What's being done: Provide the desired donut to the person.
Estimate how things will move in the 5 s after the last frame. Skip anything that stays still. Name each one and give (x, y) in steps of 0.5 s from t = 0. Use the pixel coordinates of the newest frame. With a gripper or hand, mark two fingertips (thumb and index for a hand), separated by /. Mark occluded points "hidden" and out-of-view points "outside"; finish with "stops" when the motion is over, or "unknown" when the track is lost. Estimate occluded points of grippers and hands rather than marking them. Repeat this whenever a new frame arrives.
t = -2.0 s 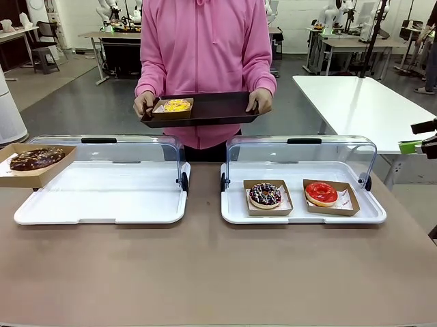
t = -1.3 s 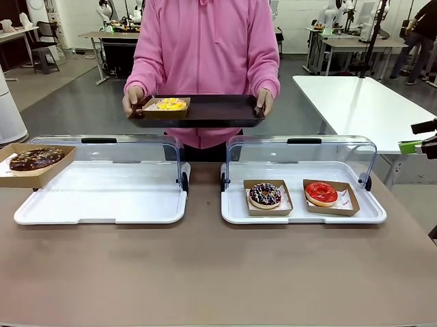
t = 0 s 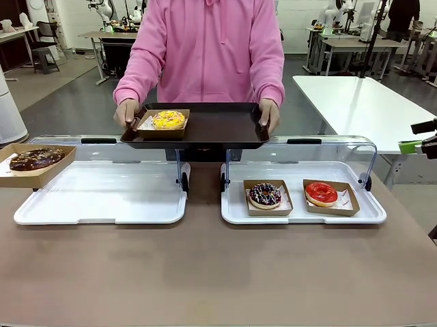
chocolate donut in cardboard box: (31, 165) (108, 122) (163, 102) (204, 103) (218, 109) (222, 115) (221, 119) stops
robot's left gripper: outside (58, 140)/(58, 139) (144, 106)/(144, 105) (189, 109)/(189, 109) (202, 118)/(202, 118) (207, 124)/(208, 120) (206, 128)/(207, 120) (205, 131)/(208, 115) stops

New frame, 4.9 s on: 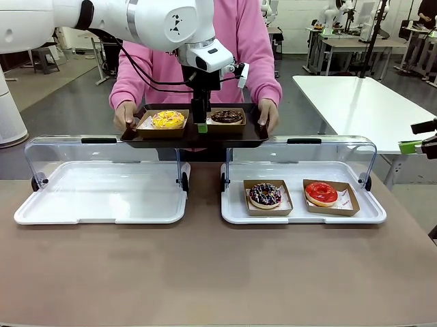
chocolate donut in cardboard box: (221, 120) (221, 112) (236, 104) (277, 103) (318, 103) hidden hidden hidden (357, 117) stops
yellow donut in cardboard box: (164, 123) (166, 115) (193, 108) (262, 111) (330, 115) (364, 124) (380, 130) stops
black serving tray: (195, 125) (198, 117) (220, 110) (272, 110) (324, 111) (353, 119) (367, 125) stops
hand on the left: (128, 122)/(124, 130) (134, 113)/(130, 125) (168, 109)/(165, 122) (248, 114)/(243, 125) (329, 120)/(321, 128) (370, 129)/(362, 137) (390, 137)/(383, 145) (388, 139)/(382, 146) (323, 150)/(319, 159) (276, 158)/(272, 166) (265, 159)/(260, 168)
hand on the right: (262, 123)/(268, 132) (258, 114)/(265, 122) (267, 102)/(273, 109) (290, 97)/(292, 103) (312, 92)/(311, 97) (336, 95)/(332, 101) (350, 98)/(345, 104) outside outside outside outside
robot's left gripper: (204, 132)/(208, 113) (204, 132)/(208, 113) (201, 123)/(202, 104) (132, 109)/(124, 95) (45, 146)/(38, 127) (8, 152)/(2, 135) (6, 134)/outside (11, 130)/outside stops

